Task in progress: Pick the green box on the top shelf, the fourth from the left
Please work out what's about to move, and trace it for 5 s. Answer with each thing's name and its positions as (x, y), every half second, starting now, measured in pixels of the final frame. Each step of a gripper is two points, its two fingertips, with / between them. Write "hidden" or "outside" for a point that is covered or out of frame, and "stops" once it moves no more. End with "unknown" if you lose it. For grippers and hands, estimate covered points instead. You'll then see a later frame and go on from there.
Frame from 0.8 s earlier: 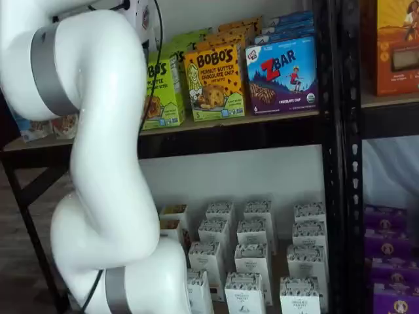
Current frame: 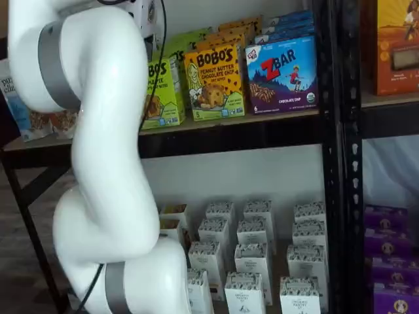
white gripper with black fingers: (147, 67)/(127, 69) (148, 63)/(128, 65) (150, 58)/(130, 61) (155, 55)/(135, 58) (162, 51)/(140, 56) (158, 60)/(138, 63) (156, 70)/(138, 71) (158, 80)/(141, 81) (160, 83)/(142, 84) stops

